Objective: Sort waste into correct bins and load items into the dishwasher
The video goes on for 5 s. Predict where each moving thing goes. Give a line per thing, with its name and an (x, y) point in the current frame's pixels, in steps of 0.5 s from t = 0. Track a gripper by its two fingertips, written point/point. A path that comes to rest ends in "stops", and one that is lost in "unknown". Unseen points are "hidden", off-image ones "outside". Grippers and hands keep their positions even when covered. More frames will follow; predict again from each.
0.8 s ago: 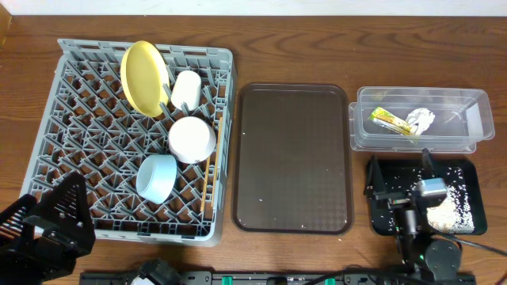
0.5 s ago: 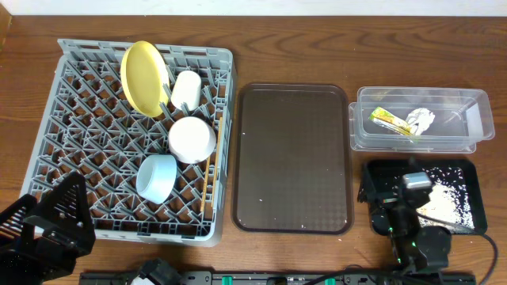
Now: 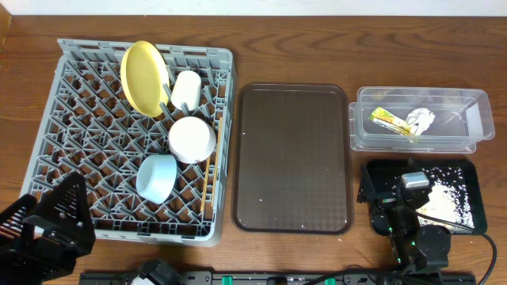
left gripper: (29, 196)/(78, 173) (29, 196)/(78, 173) (23, 231)/(35, 230) (53, 184)/(72, 179) (88, 156)/(112, 147) (120, 161)/(148, 148) (131, 165)/(171, 156) (134, 163)/(177, 158) stops

